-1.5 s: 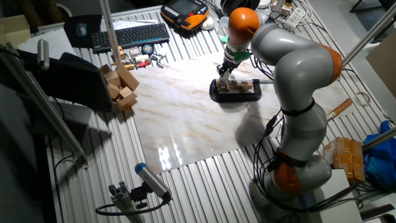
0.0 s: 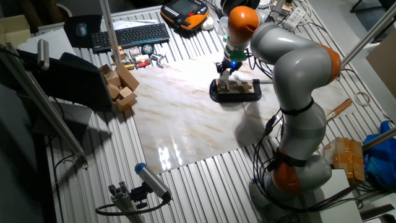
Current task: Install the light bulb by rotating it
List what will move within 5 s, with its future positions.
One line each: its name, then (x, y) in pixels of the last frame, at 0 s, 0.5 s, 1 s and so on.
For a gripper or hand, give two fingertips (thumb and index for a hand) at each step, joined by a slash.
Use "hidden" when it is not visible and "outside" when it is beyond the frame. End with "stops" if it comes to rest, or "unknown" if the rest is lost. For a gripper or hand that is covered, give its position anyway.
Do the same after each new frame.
gripper: (220, 75)/(228, 75) (220, 75)/(228, 75) (220, 74)/(228, 76) (220, 74)/(228, 76) (220, 74)/(228, 76) (220, 73)/(229, 76) (219, 73)/(231, 75) (219, 72)/(231, 73) (220, 72)/(232, 72) (224, 71)/(229, 71) (228, 70)/(228, 70)

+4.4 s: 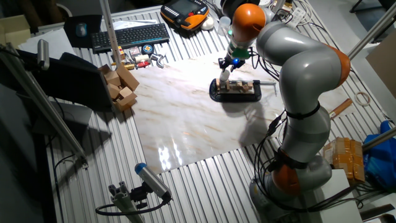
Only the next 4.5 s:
human hand: outside outside outside (144, 7)/(141, 14) (148, 12)/(146, 19) (152, 17)/(151, 24) (157, 21)/(156, 29) (153, 22)/(152, 30) (139, 27)/(137, 33) (137, 28)/(136, 35)
gripper: (223, 71)/(230, 71) (226, 70)/(227, 70) (231, 69)/(231, 69) stops

